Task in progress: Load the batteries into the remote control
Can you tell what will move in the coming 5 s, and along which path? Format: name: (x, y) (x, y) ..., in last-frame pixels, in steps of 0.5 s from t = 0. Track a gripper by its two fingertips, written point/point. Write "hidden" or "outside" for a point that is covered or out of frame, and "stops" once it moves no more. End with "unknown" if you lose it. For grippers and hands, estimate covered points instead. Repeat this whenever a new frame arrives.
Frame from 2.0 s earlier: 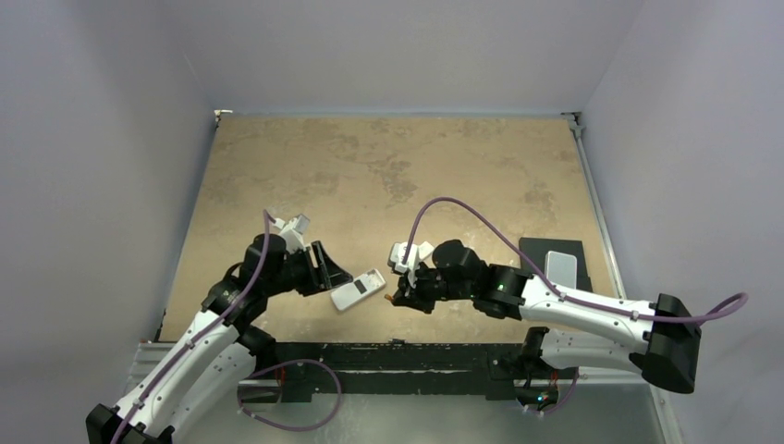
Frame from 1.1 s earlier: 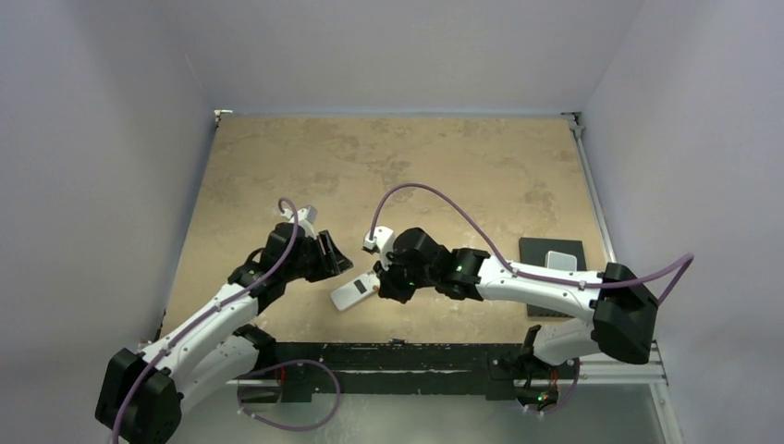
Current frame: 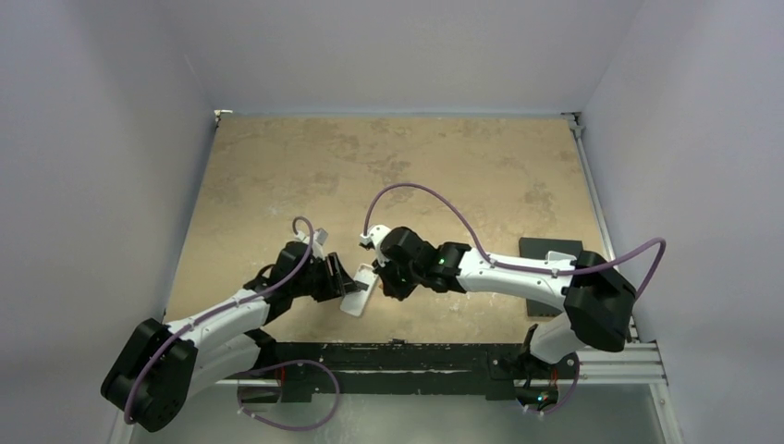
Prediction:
robot's left gripper: (347, 290)/(359, 287) (347, 291)/(359, 287) (345, 271)/(358, 268) (342, 267)/(349, 265) (336, 262)/(342, 260) (335, 269)/(341, 267) stops
robot's right gripper: (387, 290)/(387, 290) (384, 283)/(384, 283) (380, 276)/(380, 276) (379, 272)/(379, 272) (371, 264)/(371, 264) stops

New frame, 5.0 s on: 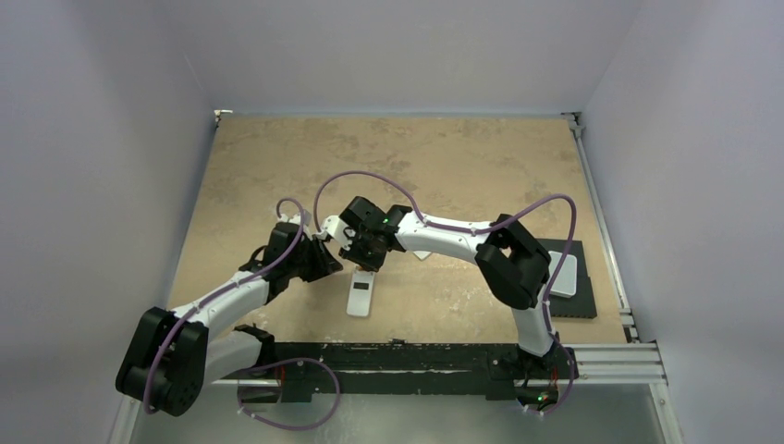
robot's left gripper: (334, 268)/(340, 266) (337, 269)/(344, 266) (342, 268)/(349, 265) (346, 265)/(352, 263) (351, 265)/(355, 263) (352, 268)/(356, 267) (349, 271)/(350, 271) (346, 282)/(346, 282) (344, 289)/(345, 289) stops
robot's right gripper: (367, 268)/(368, 263) (366, 264)/(368, 259) (370, 266)/(373, 262) (370, 269)/(373, 267) (371, 265)/(373, 264) (375, 268)/(377, 267) (375, 266)/(378, 265) (377, 267)/(380, 265) (379, 269)/(382, 268) (380, 269)/(383, 267) (377, 261)/(386, 257)

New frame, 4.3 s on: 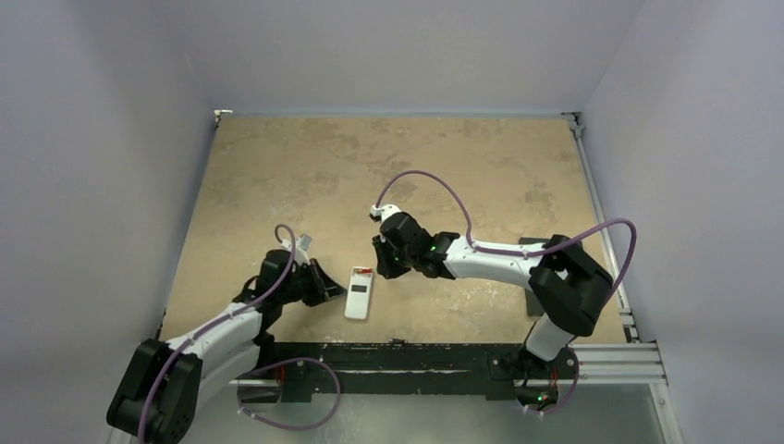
robot's left gripper: (345, 290)/(345, 290) (344, 292)/(345, 292) (343, 280)/(351, 276) (347, 270)/(355, 267) stops
robot's right gripper: (379, 269)/(382, 268) (380, 267)/(387, 264) (380, 266)/(388, 262) (375, 269)/(384, 265) (371, 271)/(380, 268) (367, 268)/(375, 266) stops

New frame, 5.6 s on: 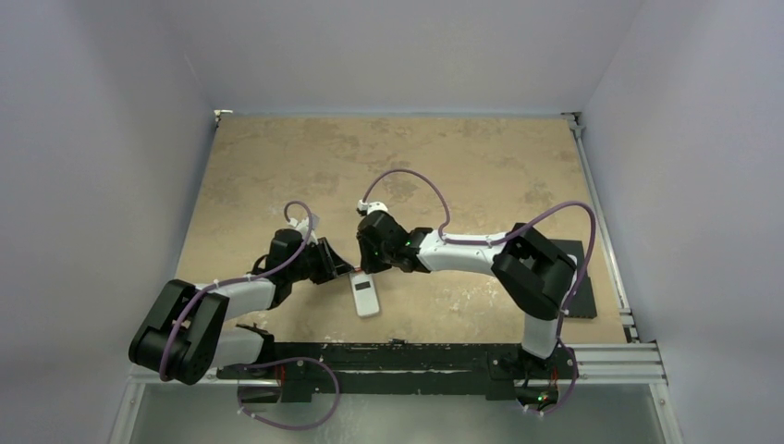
red-orange battery: (360, 270) (360, 270) hidden hidden (363, 270) (363, 270) (362, 270) (361, 271) hidden (348, 299) (349, 300)
robot's left gripper: (349, 269)/(353, 267) (350, 269)/(353, 267) (350, 269)/(354, 267) (350, 268)/(354, 267) (347, 275)/(352, 273) (341, 279)/(348, 276) (343, 293)/(350, 288) (352, 301)/(359, 296) (363, 303)/(370, 299) (383, 300)/(391, 297) (404, 283)/(412, 280)
robot's right gripper: (362, 267)/(367, 266) (362, 268)/(366, 266) (358, 268)/(361, 267) (363, 267)/(369, 265) (375, 273)/(382, 270) (386, 282)/(393, 279) (399, 288)/(406, 284) (397, 290)/(404, 287) (396, 290)/(404, 287) (401, 280)/(411, 277) (415, 280)/(425, 276)

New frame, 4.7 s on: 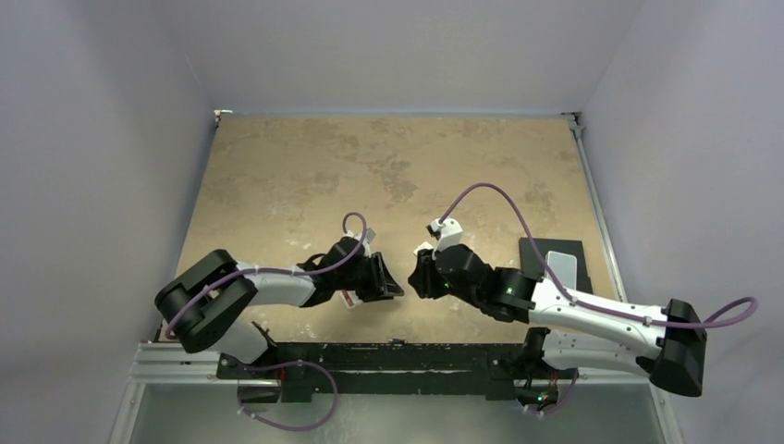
robot's left gripper: (394, 293)/(402, 290) (407, 275)/(415, 273) (399, 271)/(408, 270) (390, 267)/(400, 268) (380, 259)/(389, 260) (362, 264)/(373, 265) (343, 269)/(360, 269) (329, 269)/(349, 269) stops
robot's right gripper: (409, 279)/(419, 275) (419, 282)/(430, 279) (420, 284)/(431, 280) (421, 285)/(433, 281) (419, 290)/(434, 285) (411, 311)/(423, 303) (397, 331)/(406, 321) (388, 342)/(397, 330) (390, 343)/(398, 333) (397, 335)/(401, 330) (399, 322)/(402, 320)

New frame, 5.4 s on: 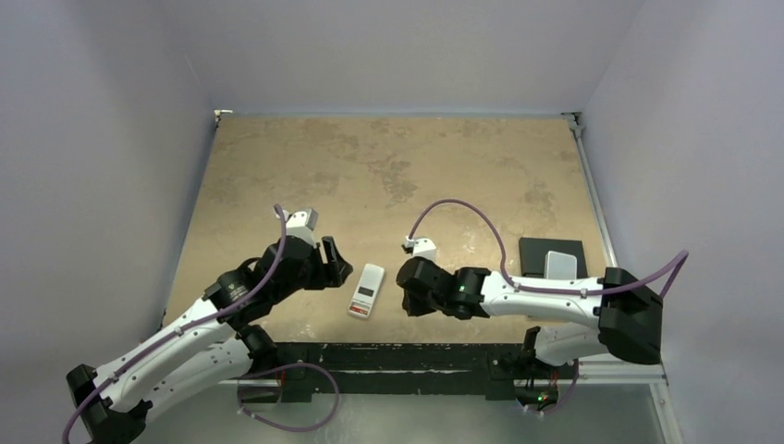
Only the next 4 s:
robot's right gripper: (405, 304)/(408, 303) (410, 299)/(413, 300) (420, 302)/(423, 304) (419, 300)/(427, 305) (407, 286)/(418, 287) (411, 298)/(421, 293) (425, 311)/(425, 311) (422, 318)/(422, 318) (420, 317)/(420, 317)

